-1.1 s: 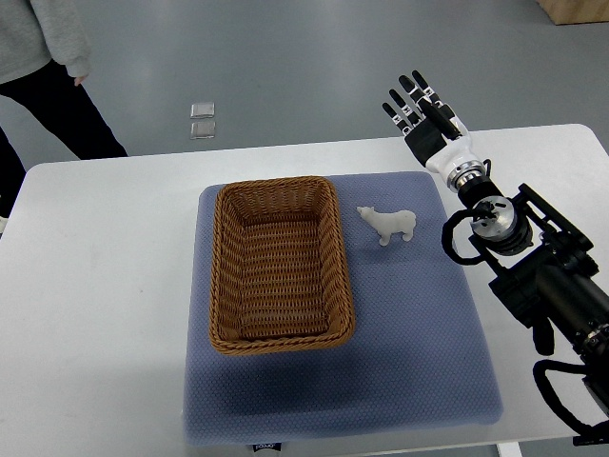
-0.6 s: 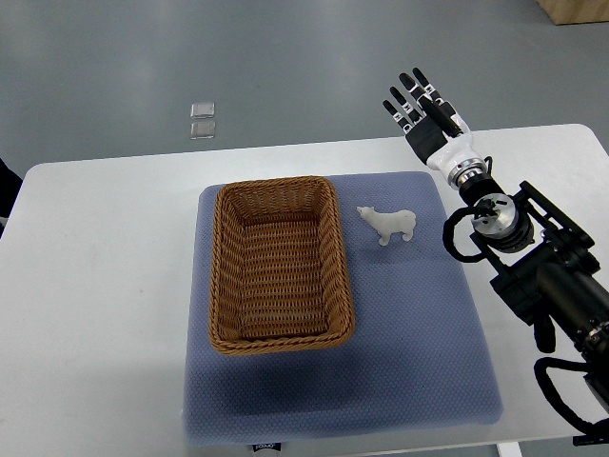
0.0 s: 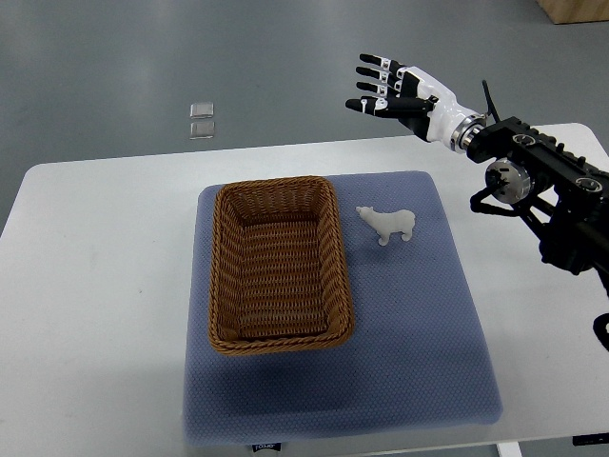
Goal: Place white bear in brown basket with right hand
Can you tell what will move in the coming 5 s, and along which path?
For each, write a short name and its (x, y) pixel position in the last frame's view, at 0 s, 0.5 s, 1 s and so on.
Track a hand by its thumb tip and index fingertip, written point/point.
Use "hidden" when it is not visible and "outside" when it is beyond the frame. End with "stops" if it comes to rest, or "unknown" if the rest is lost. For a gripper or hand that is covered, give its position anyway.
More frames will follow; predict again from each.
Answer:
white toy bear: (387, 225) (387, 225) (387, 225) (394, 222) (400, 220) (348, 205) (295, 189) (275, 192) (298, 220) (295, 239) (289, 245)
black and white robot hand: (347, 104)/(362, 57) (380, 181)/(347, 132) (374, 228)/(344, 184) (383, 229)/(361, 205) (392, 229)/(378, 226) (338, 215)/(322, 211) (284, 201)/(267, 197) (263, 203)/(247, 199) (286, 230)/(273, 225) (283, 251)/(269, 241) (279, 252)/(254, 223)

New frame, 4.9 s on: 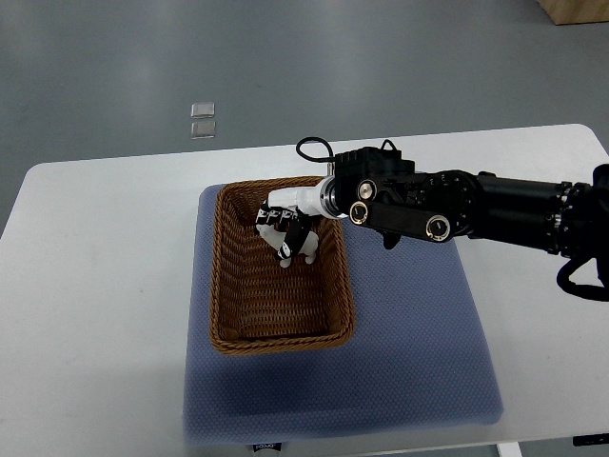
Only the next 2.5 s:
black and white robot hand: (283, 255)/(258, 228) (264, 241)/(237, 201) (234, 204)/(210, 151) (277, 162)/(258, 113) (374, 128)/(361, 94) (433, 108)/(423, 82)

